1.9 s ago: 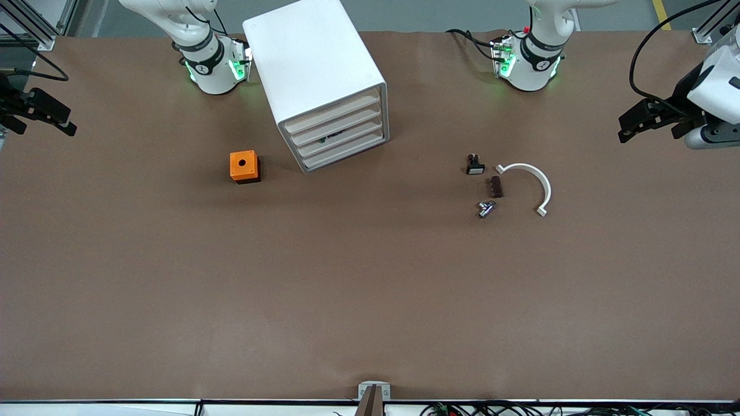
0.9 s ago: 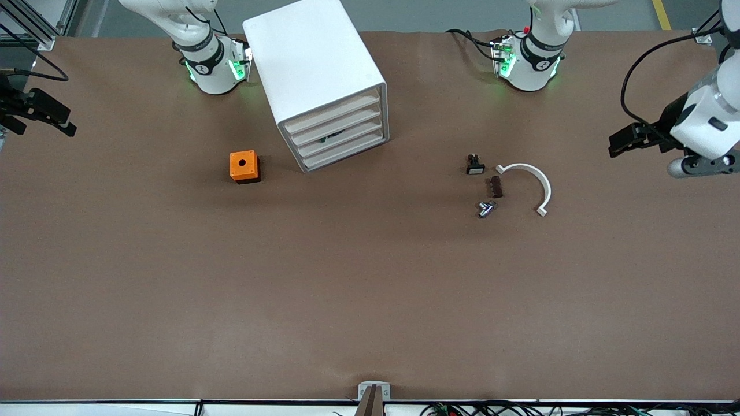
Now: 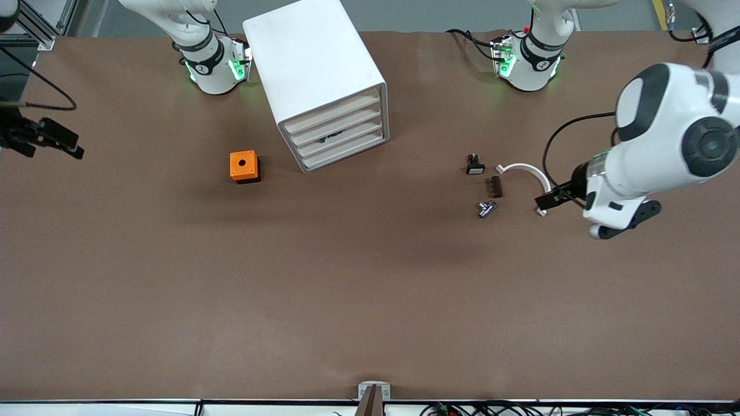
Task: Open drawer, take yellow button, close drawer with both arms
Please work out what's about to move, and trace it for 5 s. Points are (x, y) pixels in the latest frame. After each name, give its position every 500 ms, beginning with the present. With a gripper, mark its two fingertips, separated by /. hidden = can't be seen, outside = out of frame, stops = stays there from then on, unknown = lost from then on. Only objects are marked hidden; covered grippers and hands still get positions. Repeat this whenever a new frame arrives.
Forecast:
white drawer: (318, 72) (318, 72) (318, 72) (318, 72) (318, 72) (318, 72) (319, 73) (331, 99) (341, 121) (344, 133) (343, 134)
yellow button with dark body: hidden hidden hidden hidden hidden hidden hidden (341, 129) (348, 142) (350, 155) (348, 158)
robot's left gripper: (539, 202)/(572, 184) (480, 199)/(505, 172) (418, 179)/(431, 145) (392, 160)/(394, 125) (373, 146)/(372, 120) (356, 121)/(353, 105) (347, 106)/(346, 100) (352, 118)/(352, 116) (379, 157)/(379, 155) (388, 174)/(388, 160) (420, 207)/(422, 178)
robot's right gripper: (36, 154)/(81, 156) (48, 187)/(91, 189) (54, 188)/(96, 193) (69, 185)/(107, 193) (90, 180)/(122, 195) (120, 178)/(150, 198) (158, 173)/(188, 195) (222, 159)/(250, 183) (280, 140)/(308, 164) (315, 133)/(342, 156) (334, 139)/(358, 162)

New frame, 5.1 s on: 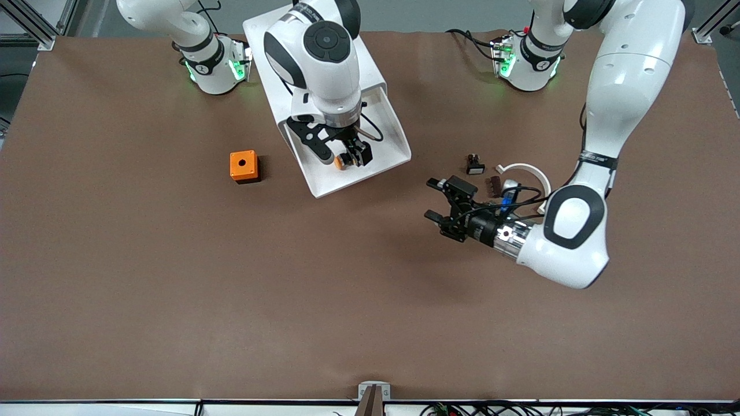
white drawer: (343, 134) (343, 134) (343, 134) (343, 134) (343, 134) (343, 134) (343, 134) (343, 134) (343, 133) (340, 125) (328, 97)
yellow button with dark body: (348, 158) (348, 158) (346, 159) (264, 196) (179, 233) (128, 259) (108, 268) (118, 267) stops
robot's left gripper: (426, 212)/(428, 183) (459, 235)/(458, 204) (483, 243)/(482, 208) (488, 242)/(489, 206) (456, 244)/(460, 208) (427, 238)/(445, 207) (391, 221)/(419, 200) (358, 208)/(389, 192) (350, 199)/(382, 186) (340, 183)/(373, 174) (329, 158)/(361, 152)
robot's right gripper: (335, 139)/(359, 162) (340, 140)/(364, 163) (351, 148)/(361, 157) (308, 160)/(321, 170) (181, 216)/(197, 221) (125, 250)/(140, 252) (108, 257)/(121, 259) (114, 256)/(130, 258) (103, 256)/(133, 258) (81, 238)/(116, 243) (48, 230)/(88, 236)

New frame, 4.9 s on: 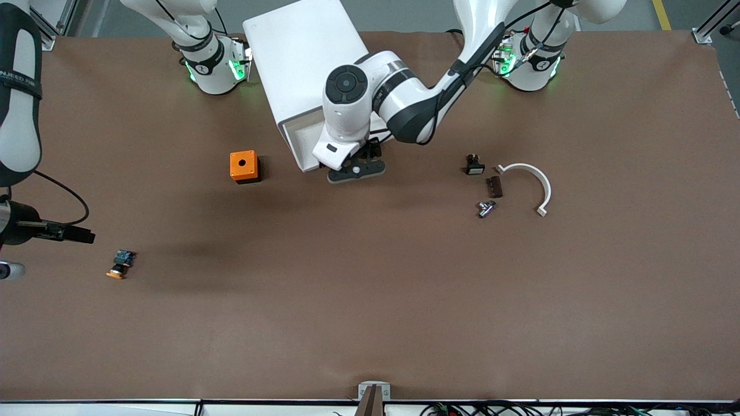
white drawer: (332, 107) (318, 72) stops
robot's left gripper: (332, 167)/(365, 161) (321, 140)/(352, 132) (320, 133)/(350, 122) (338, 163)/(367, 147) (421, 206)/(453, 187) (526, 212)/(567, 198) (608, 171)/(658, 164) (648, 145)/(700, 143) (666, 144)/(719, 141) (660, 143)/(711, 142) (619, 137)/(668, 136)
robot's right gripper: (51, 233)/(91, 239) (53, 220)/(94, 224) (27, 176)/(72, 180) (14, 141)/(62, 145) (23, 140)/(70, 144) stops

